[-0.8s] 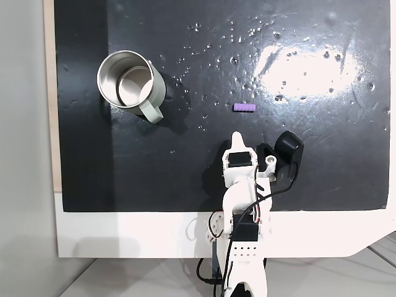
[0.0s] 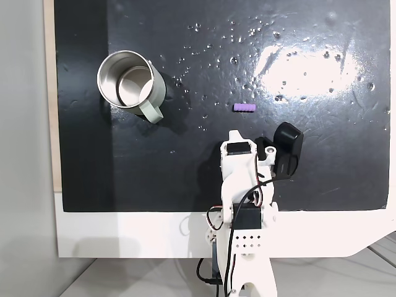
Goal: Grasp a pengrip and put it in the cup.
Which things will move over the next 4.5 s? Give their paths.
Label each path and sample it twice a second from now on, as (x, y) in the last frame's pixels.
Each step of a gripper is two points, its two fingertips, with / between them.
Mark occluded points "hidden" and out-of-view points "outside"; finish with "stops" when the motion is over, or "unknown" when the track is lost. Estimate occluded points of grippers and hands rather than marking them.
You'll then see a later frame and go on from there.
purple pen grip: (244, 108) (244, 108) (244, 108) (244, 108) (244, 108) hidden (232, 112) (207, 95) hidden hidden
gripper: (238, 133)/(238, 133) (236, 117)/(236, 117) (242, 112)/(244, 99) (247, 114)/(249, 100) (252, 117)/(254, 104) (251, 119)/(252, 114) (244, 116)/(244, 115) (215, 89)/(215, 88) (160, 65)/(160, 64) (141, 74)/(141, 73)

